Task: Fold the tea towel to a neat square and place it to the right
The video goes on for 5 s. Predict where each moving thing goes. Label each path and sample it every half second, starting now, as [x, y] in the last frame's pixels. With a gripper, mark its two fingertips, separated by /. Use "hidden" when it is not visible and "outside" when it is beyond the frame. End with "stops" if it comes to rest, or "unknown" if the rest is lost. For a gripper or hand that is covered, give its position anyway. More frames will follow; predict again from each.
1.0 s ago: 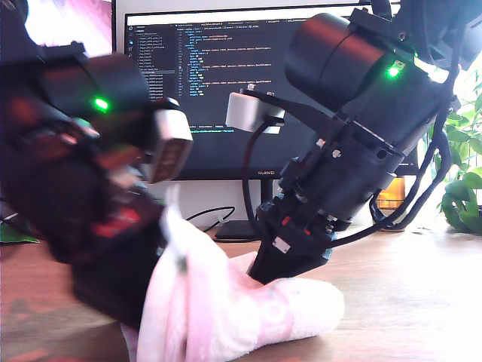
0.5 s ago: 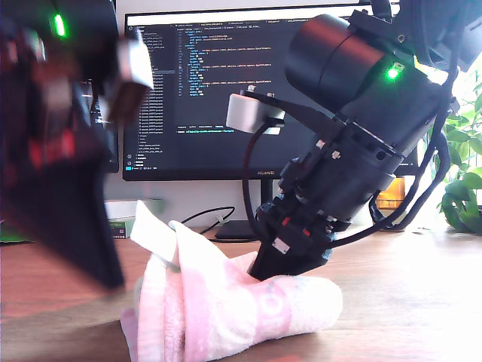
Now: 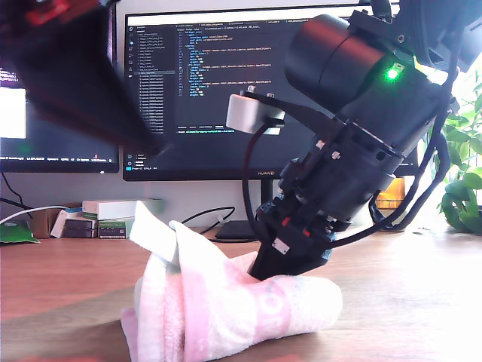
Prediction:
pink and white tea towel: [224, 298] [223, 297] [222, 296] [222, 297] [222, 300] [221, 301] [221, 298] [221, 298] [221, 298] [226, 291] [299, 269]
left gripper: [154, 153]/[164, 147] [181, 176]/[189, 169] [208, 200]/[214, 191] [215, 231]/[220, 223] [208, 268]/[213, 261] [200, 281]/[206, 275] [184, 206]/[192, 198] [148, 163]/[155, 157] [125, 155]/[133, 148] [119, 162]/[127, 154] [112, 174]/[120, 165]
right gripper: [247, 287]/[254, 291] [248, 286]/[254, 290] [248, 285]/[255, 289] [252, 277]/[258, 281] [257, 263]/[262, 267] [262, 242]/[268, 245] [263, 194]/[268, 196] [229, 182]/[234, 186] [211, 248]/[218, 254] [219, 275]/[227, 281] [301, 265]/[309, 267]

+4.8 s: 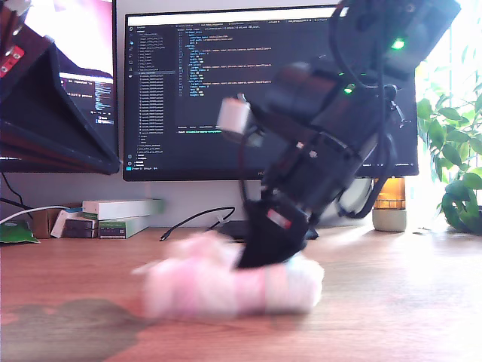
pink and white tea towel: [232, 281] [378, 257] [436, 260] [470, 267] [479, 268] stops
left gripper: [112, 173]/[120, 164] [111, 176]/[119, 167] [108, 179]/[118, 170] [108, 178]/[118, 170] [108, 177]/[118, 169] [94, 147]/[101, 139] outside outside outside outside outside
right gripper: [233, 275]/[241, 279] [380, 254]/[389, 256] [436, 257]/[443, 259] [480, 262]/[480, 265] outside outside outside outside outside outside outside

